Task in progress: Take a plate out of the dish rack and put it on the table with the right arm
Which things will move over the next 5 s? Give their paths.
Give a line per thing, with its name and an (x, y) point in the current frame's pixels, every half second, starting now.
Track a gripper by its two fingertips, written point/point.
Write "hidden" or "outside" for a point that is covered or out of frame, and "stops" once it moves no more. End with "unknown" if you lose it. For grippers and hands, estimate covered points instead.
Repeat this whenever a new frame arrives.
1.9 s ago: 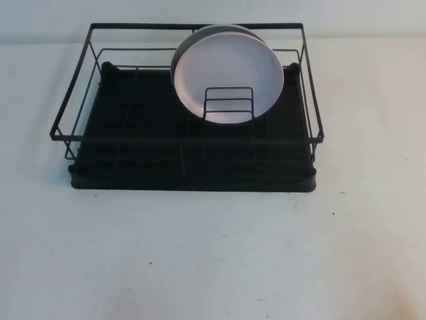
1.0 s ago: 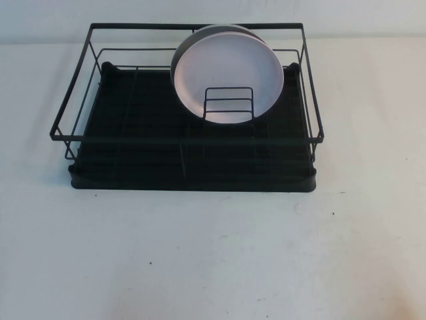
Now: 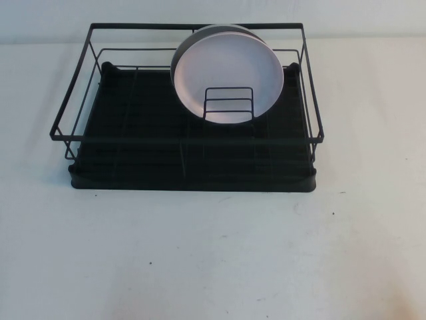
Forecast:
pale pink plate: (229, 77) (229, 77) (229, 77) (229, 77) (229, 77) (229, 77) (229, 77) (229, 78) (228, 76) (225, 63) (230, 41)
robot's right gripper: outside outside outside outside (387, 55)/(387, 55) (287, 37)/(293, 34) (252, 45)/(265, 33) (255, 49)/(269, 38) (257, 56)/(266, 48) (264, 45)/(266, 43) (267, 16)/(270, 13)

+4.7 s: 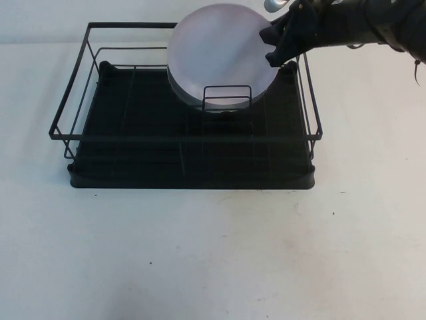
pale pink plate: (224, 55) (234, 32) (244, 10) (256, 82) (265, 176) (254, 221) (247, 225) (240, 229) (237, 233) stops
robot's right gripper: (265, 35)/(267, 32) (268, 7)/(270, 5) outside (334, 22)/(338, 20) (326, 185)/(329, 185) (305, 224)/(308, 225) (295, 231)/(297, 232) (288, 216)/(299, 221) (286, 203)/(294, 204) (355, 177)/(355, 177) outside

